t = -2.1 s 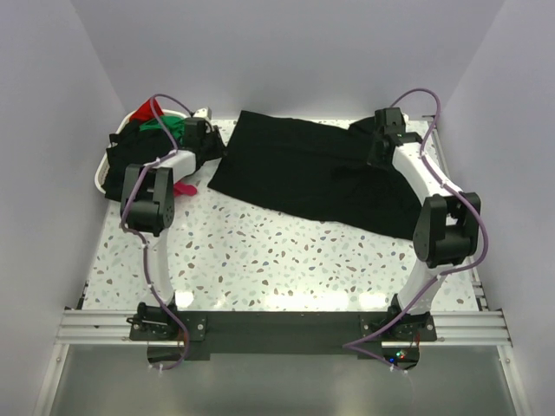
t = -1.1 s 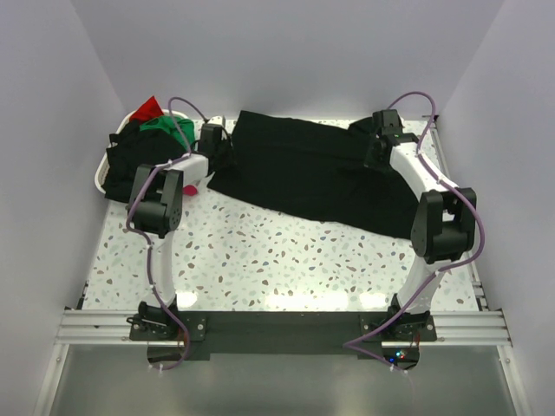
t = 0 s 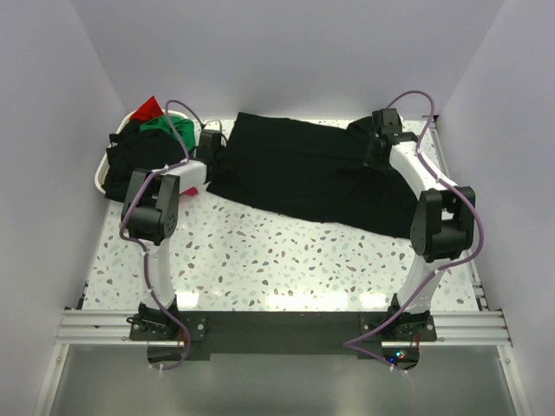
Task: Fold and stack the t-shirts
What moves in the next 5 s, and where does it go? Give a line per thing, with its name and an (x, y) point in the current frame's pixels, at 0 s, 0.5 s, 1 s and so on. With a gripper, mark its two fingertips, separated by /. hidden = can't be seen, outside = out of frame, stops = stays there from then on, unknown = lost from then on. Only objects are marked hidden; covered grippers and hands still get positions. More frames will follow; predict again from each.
robot's left gripper: (221, 165)/(225, 164) (219, 166)/(226, 165) (224, 165)/(224, 165) (223, 167)/(223, 167) (220, 161)/(220, 161) (217, 160)/(217, 160) (216, 157)/(216, 157) (210, 152)/(227, 149) (233, 171)/(253, 170) (232, 177)/(250, 175) (227, 179)/(245, 175)
robot's right gripper: (373, 167)/(373, 167) (372, 167)/(372, 167) (373, 167)/(373, 167) (378, 165)/(378, 165) (386, 162)/(386, 162) (392, 162)/(392, 162) (396, 162)/(396, 162) (385, 153)/(407, 160) (385, 188)/(412, 196) (393, 214)/(419, 223) (397, 228)/(423, 236)

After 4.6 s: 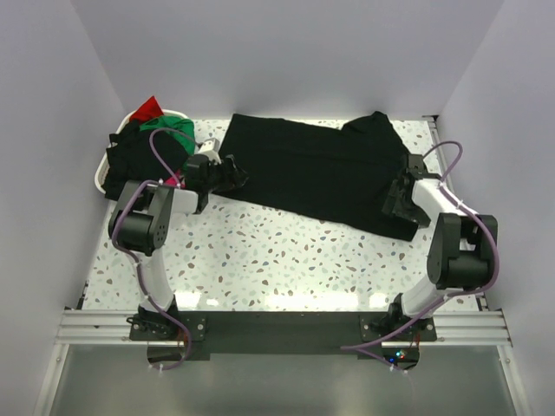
black t-shirt: (321, 171) (319, 171) (318, 172) (319, 172) (318, 176) (311, 190) (311, 190) (312, 191) (315, 196) (317, 214) (314, 219)
robot's left gripper: (229, 178)/(247, 175) (226, 179)/(244, 176) (230, 178)/(250, 176) (244, 180)/(263, 179) (241, 186)/(259, 185) (233, 207)/(251, 206) (237, 188)/(256, 187) (242, 187)/(261, 186) (242, 192)/(261, 192) (244, 206)/(263, 209) (240, 215)/(260, 217)
robot's right gripper: (393, 217)/(420, 226) (399, 230)/(426, 238) (399, 216)/(426, 225) (345, 185)/(369, 190) (345, 202)/(368, 207) (354, 224)/(378, 231) (345, 193)/(369, 199) (334, 192)/(357, 197) (340, 202)/(364, 206) (348, 223)/(373, 227) (356, 228)/(383, 233)

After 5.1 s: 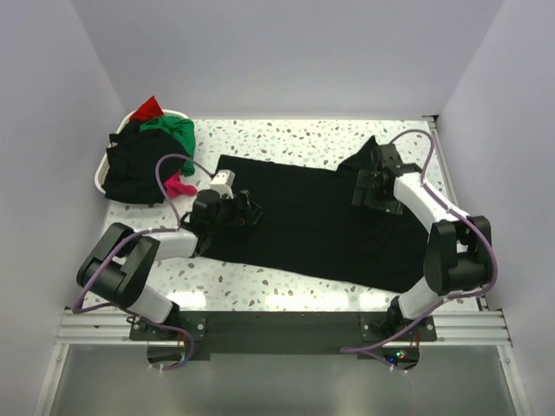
black t-shirt: (313, 220) (313, 220) (313, 220) (313, 220) (313, 220) (313, 220) (313, 220) (313, 220) (313, 220) (315, 213) (321, 204)
robot's left gripper: (240, 207)/(261, 209) (227, 168)/(249, 167) (221, 162)/(243, 161) (221, 163)/(243, 161) (218, 160)/(240, 158) (218, 149)/(234, 147) (215, 152)/(228, 151) (219, 155)/(227, 154) (224, 155)/(224, 155) (235, 150)/(235, 150) (243, 129)/(243, 129)
robot's right gripper: (359, 208)/(385, 214) (358, 153)/(375, 160) (357, 144)/(371, 151) (361, 148)/(366, 150) (365, 152)/(365, 152) (370, 145)/(370, 145) (376, 152)/(376, 152) (375, 153)/(375, 153) (377, 153)/(377, 153) (385, 131)/(385, 131) (391, 129)/(391, 129)

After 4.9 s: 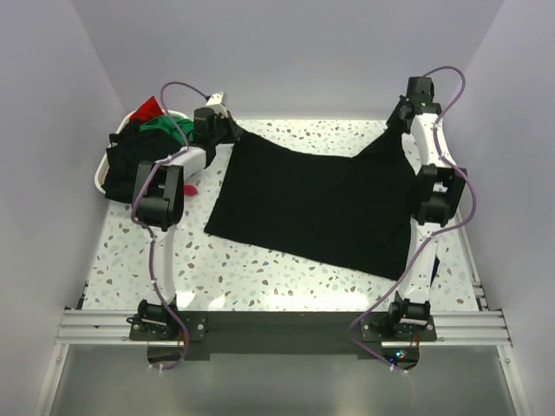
black t-shirt: (320, 204) (325, 209) (326, 221) (324, 225) stops
robot's left gripper: (243, 130)/(243, 130) (238, 147)/(238, 147) (227, 159)/(227, 159) (220, 178)/(220, 178) (199, 179)/(217, 175) (206, 183)/(224, 180) (209, 182)/(227, 180) (209, 182)/(227, 180) (208, 182)/(227, 180) (209, 182)/(227, 180) (239, 176)/(256, 177)
robot's right gripper: (391, 127)/(391, 127) (401, 151)/(401, 151) (405, 187)/(405, 187) (404, 210)/(404, 210) (377, 213)/(394, 218) (358, 234)/(367, 235) (362, 240)/(373, 242) (366, 244)/(367, 244) (364, 247)/(364, 247) (347, 249)/(356, 250) (345, 209)/(367, 213)

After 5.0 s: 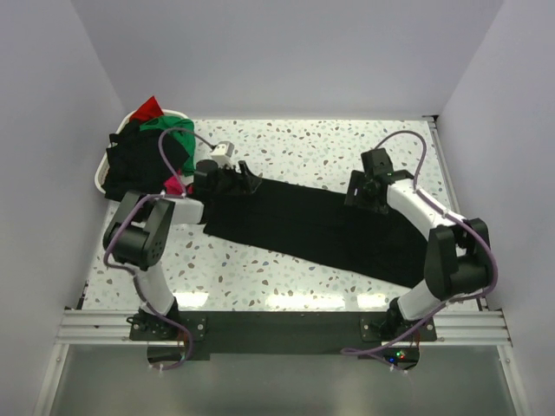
black t-shirt: (323, 228) (316, 225) (309, 224) stops
robot's left gripper: (244, 179)/(260, 179) (231, 179)/(246, 177) (217, 182)/(234, 177) (254, 168)/(271, 169) (261, 179)/(277, 179) (261, 176)/(277, 176) (262, 176)/(277, 177) (262, 179)/(277, 180) (262, 179)/(277, 179) (260, 176)/(276, 177) (258, 177)/(274, 178)
robot's right gripper: (348, 206)/(370, 211) (345, 196)/(365, 202) (354, 186)/(374, 193) (366, 210)/(387, 218) (369, 225)/(389, 233) (376, 233)/(379, 235) (380, 232)/(380, 232) (378, 243)/(378, 243) (370, 247)/(384, 253) (330, 241)/(343, 243) (324, 244)/(335, 244)

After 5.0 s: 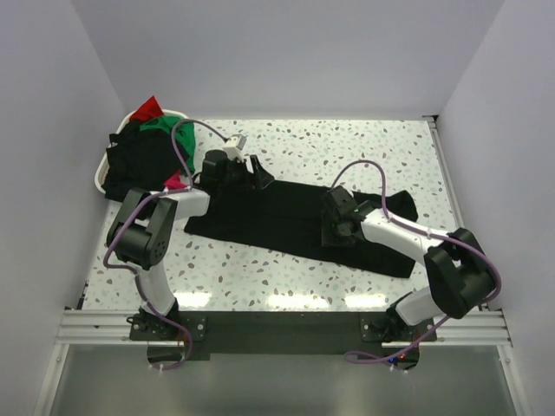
robot's left gripper: (257, 177)/(273, 178) (256, 176)/(272, 177) (254, 175)/(270, 175) (251, 175)/(267, 175) (249, 175)/(265, 175) (249, 175)/(265, 175) (248, 181)/(264, 180) (245, 181)/(260, 180) (244, 181)/(260, 180) (243, 180)/(258, 179) (240, 179)/(255, 177)
robot's right gripper: (324, 244)/(335, 244) (328, 247)/(334, 247) (331, 250)/(331, 250) (328, 251)/(328, 251) (317, 245)/(326, 246) (332, 239)/(347, 241) (372, 222)/(386, 228) (392, 208)/(405, 216) (395, 200)/(406, 208) (398, 206)/(401, 208) (404, 216)/(405, 217)

